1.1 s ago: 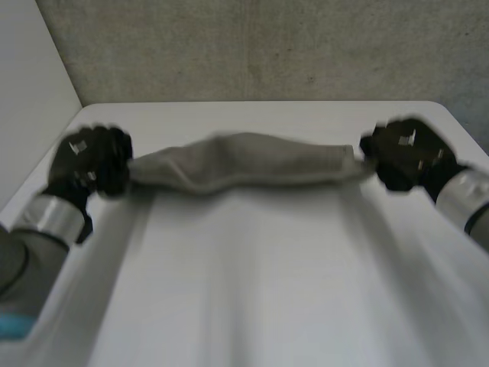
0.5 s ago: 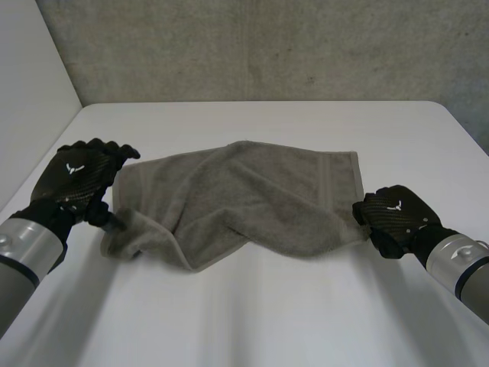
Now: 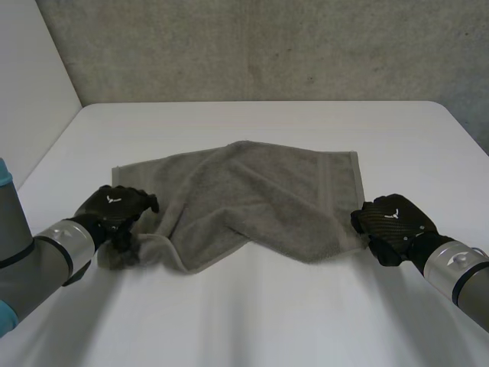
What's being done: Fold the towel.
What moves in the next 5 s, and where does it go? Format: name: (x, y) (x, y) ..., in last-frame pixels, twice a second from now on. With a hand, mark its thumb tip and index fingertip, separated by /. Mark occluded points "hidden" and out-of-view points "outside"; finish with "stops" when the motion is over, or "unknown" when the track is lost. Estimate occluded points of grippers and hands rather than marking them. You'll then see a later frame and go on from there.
gray towel: (237, 205) (249, 203) (265, 209) (260, 218) (264, 212) (267, 205) (276, 203) (286, 202) (291, 203) (294, 204) (301, 205)
left robot hand: (131, 254)/(157, 210) (104, 222)/(117, 201) (94, 194)/(104, 178) (118, 204)/(126, 177) (125, 200)/(128, 154) (133, 196)/(130, 131) (140, 209)/(133, 141) (145, 220)/(136, 152) stops
right robot hand: (371, 245)/(359, 232) (412, 220)/(401, 206) (453, 197)/(441, 183) (424, 213)/(411, 194) (414, 214)/(398, 180) (405, 215)/(385, 165) (434, 213)/(420, 179) (468, 213)/(455, 182) (461, 222)/(445, 179) (437, 225)/(423, 198) (459, 213)/(446, 194)

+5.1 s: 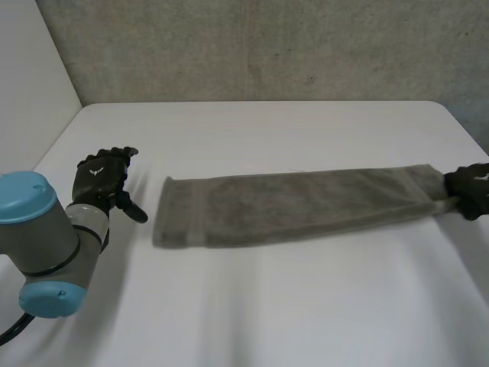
gray towel: (303, 206) (274, 209) (263, 210) (264, 210) (265, 210) (265, 211) (265, 212) (270, 214) (282, 218) (286, 223) (257, 231)
left robot hand: (145, 219)/(138, 151) (154, 218)/(147, 148) (169, 223)/(168, 161) (188, 232)/(196, 183) (206, 241)/(225, 206) (206, 241)/(224, 206) (206, 241)/(223, 206) (204, 231)/(219, 187) (199, 204)/(210, 140) (198, 187)/(206, 107) (209, 211)/(218, 136)
right robot hand: (463, 210)/(450, 193) (298, 222)/(272, 195) (258, 231)/(230, 201) (301, 238)/(277, 209) (344, 245)/(325, 217) (346, 243)/(328, 217) (349, 242)/(331, 217) (354, 233)/(338, 209) (362, 210)/(349, 188) (357, 198)/(343, 172) (297, 226)/(272, 173)

